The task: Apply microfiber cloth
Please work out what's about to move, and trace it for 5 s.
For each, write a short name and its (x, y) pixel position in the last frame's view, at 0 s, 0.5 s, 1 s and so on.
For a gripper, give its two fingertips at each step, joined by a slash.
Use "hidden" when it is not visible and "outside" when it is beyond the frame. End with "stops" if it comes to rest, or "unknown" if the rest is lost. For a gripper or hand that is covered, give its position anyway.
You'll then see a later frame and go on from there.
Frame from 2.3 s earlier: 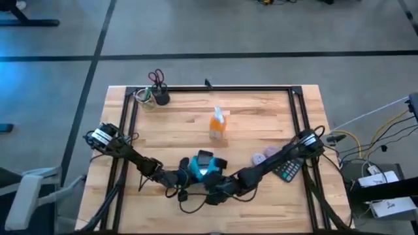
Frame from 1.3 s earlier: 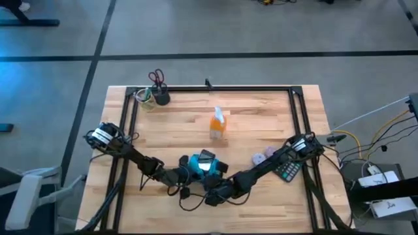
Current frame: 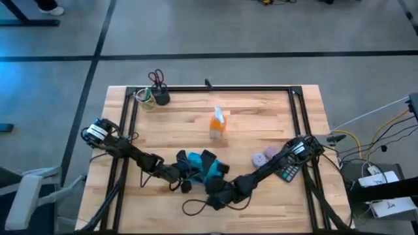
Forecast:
black smartphone: (204, 164) (204, 164) (203, 164) (200, 163) (199, 163) (198, 163) (198, 163) (199, 163) (194, 161) stops
turquoise microfiber cloth: (204, 168) (203, 168) (202, 167) (202, 167) (201, 167) (200, 166) (199, 166) (198, 166) (194, 163) stops
left gripper: (201, 170)/(201, 172) (201, 170)/(201, 172) (200, 170)/(200, 172) (199, 174)/(200, 176) (197, 175)/(199, 179) (199, 162)/(196, 172) (197, 163)/(194, 174) (192, 173)/(194, 182) (186, 171)/(187, 178) (183, 166)/(183, 170) (187, 161)/(187, 163)
right gripper: (208, 178)/(211, 178) (206, 178)/(209, 178) (204, 176)/(207, 175) (206, 167)/(208, 166) (203, 167)/(206, 166) (202, 167)/(205, 166) (201, 166)/(204, 165) (201, 165)/(203, 164) (193, 161)/(196, 160) stops

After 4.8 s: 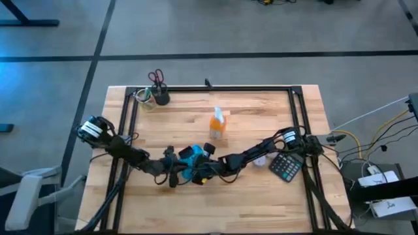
left gripper: (189, 164)/(189, 167) (184, 155)/(184, 158) (189, 152)/(188, 155) (189, 151)/(189, 155) (189, 151)/(189, 154) (188, 150)/(188, 153) (188, 150)/(188, 153) (187, 150)/(187, 153) (186, 151)/(186, 154) (185, 152)/(185, 154) (185, 155)/(185, 158)

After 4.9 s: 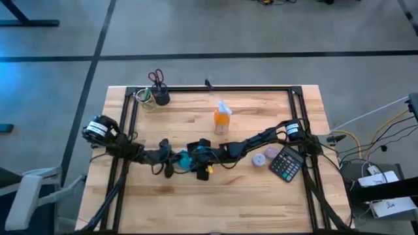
black smartphone: (195, 158) (195, 158) (193, 162) (193, 160) (194, 159) (194, 158) (192, 157) (189, 157) (187, 157) (186, 159) (188, 162)
turquoise microfiber cloth: (188, 159) (191, 158) (195, 157) (198, 157) (197, 155) (193, 155) (191, 157) (191, 159) (190, 160) (187, 161) (186, 163)
left gripper: (183, 156)/(183, 159) (193, 152)/(193, 155) (199, 152)/(199, 155) (200, 152)/(199, 155) (196, 152)/(196, 155) (193, 152)/(193, 154) (193, 153)/(193, 155) (193, 154)/(194, 157) (193, 155)/(194, 158) (185, 160)/(186, 162) (180, 164)/(181, 166)
right gripper: (190, 161)/(191, 159) (190, 161)/(191, 159) (187, 165)/(188, 162) (197, 170)/(197, 166) (196, 167)/(195, 163) (194, 164)/(192, 161) (191, 162)/(189, 160) (189, 161)/(187, 159) (187, 161)/(185, 158) (189, 162)/(188, 159) (190, 164)/(190, 161)

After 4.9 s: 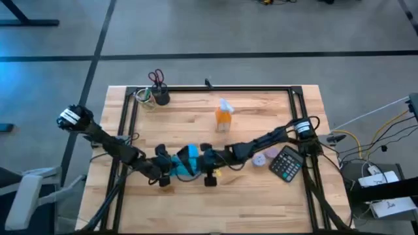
black smartphone: (186, 161) (194, 166) (194, 166) (195, 166) (195, 167) (196, 165) (197, 161) (197, 159) (194, 173) (192, 179) (193, 180)
turquoise microfiber cloth: (185, 161) (188, 168) (189, 169) (193, 170) (195, 167) (197, 164) (198, 161) (199, 159) (194, 173) (191, 180) (192, 180)
left gripper: (179, 163)/(179, 166) (185, 165)/(185, 168) (185, 165)/(186, 167) (187, 161)/(187, 164) (187, 160)/(187, 163) (187, 160)/(187, 162) (186, 159)/(187, 162) (186, 159)/(187, 162) (186, 181)/(185, 183) (186, 189)/(185, 192) (187, 189)/(186, 191)
right gripper: (190, 163)/(190, 160) (190, 168)/(190, 164) (189, 168)/(189, 165) (192, 170)/(194, 166) (201, 174)/(202, 169) (202, 173)/(203, 168) (202, 171)/(204, 167) (202, 170)/(204, 166) (197, 177)/(197, 174) (193, 181)/(192, 178) (191, 181)/(191, 178)

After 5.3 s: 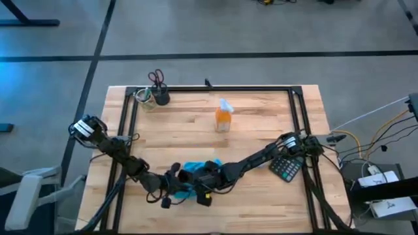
black smartphone: (193, 180) (193, 178) (202, 168) (217, 156) stops
turquoise microfiber cloth: (194, 179) (195, 176) (189, 181) (181, 188) (176, 194) (170, 199) (167, 203) (161, 205) (139, 209) (134, 202) (134, 202)
left gripper: (188, 187)/(187, 190) (184, 194)/(184, 196) (174, 195)/(173, 198) (162, 201)/(157, 203) (160, 203)/(147, 205) (157, 205)/(137, 208) (165, 202)/(138, 209) (176, 199)/(154, 208) (150, 197)/(146, 200) (143, 185)/(138, 189) (167, 166)/(167, 168)
right gripper: (191, 181)/(191, 178) (193, 180)/(193, 176) (199, 170)/(200, 167) (211, 158)/(213, 155) (215, 158)/(217, 155) (219, 158)/(221, 154) (221, 163)/(226, 156) (227, 168)/(230, 163) (227, 166)/(230, 161) (230, 158)/(231, 154) (248, 155)/(248, 153)

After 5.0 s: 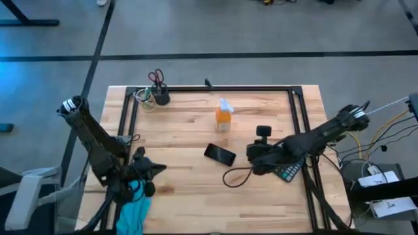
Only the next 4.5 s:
left gripper: (167, 166)/(167, 168) (183, 157)/(183, 159) (182, 146)/(182, 147) (175, 144)/(175, 146) (172, 143)/(172, 145) (172, 142)/(172, 143) (172, 140)/(172, 142) stops
right gripper: (248, 155)/(248, 153) (245, 155)/(245, 153) (255, 151)/(255, 149) (265, 148)/(265, 146) (268, 148)/(268, 146) (267, 145)/(267, 143) (265, 142)/(265, 140) stops

